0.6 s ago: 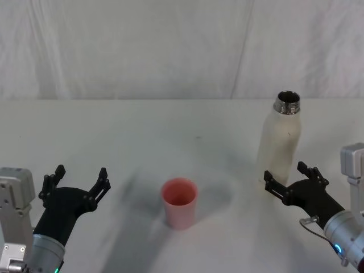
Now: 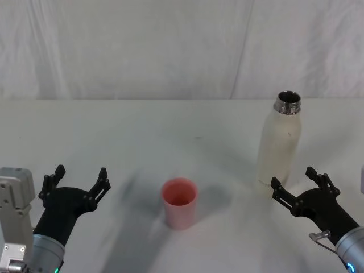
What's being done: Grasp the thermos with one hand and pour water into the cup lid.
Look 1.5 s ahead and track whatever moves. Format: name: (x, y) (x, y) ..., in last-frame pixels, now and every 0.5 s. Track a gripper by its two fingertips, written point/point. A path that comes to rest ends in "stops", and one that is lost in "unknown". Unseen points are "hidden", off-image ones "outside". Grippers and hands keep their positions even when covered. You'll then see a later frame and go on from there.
robot's right gripper: (273, 179)/(306, 170) (259, 182)/(293, 171) (239, 178)/(274, 163) (245, 179)/(281, 166)

